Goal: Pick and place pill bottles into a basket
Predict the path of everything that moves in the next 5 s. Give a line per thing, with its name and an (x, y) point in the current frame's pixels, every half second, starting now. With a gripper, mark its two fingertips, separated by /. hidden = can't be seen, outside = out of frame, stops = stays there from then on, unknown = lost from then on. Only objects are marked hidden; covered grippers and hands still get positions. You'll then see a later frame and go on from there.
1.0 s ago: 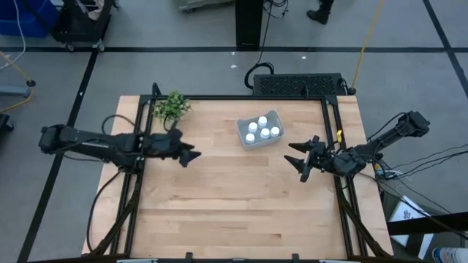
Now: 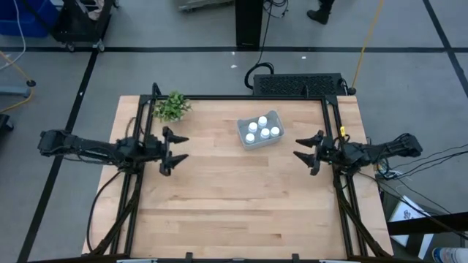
robot's left gripper: (189, 140)/(188, 156) (184, 144)/(181, 160) (179, 141)/(175, 157) (181, 147)/(176, 162) stops

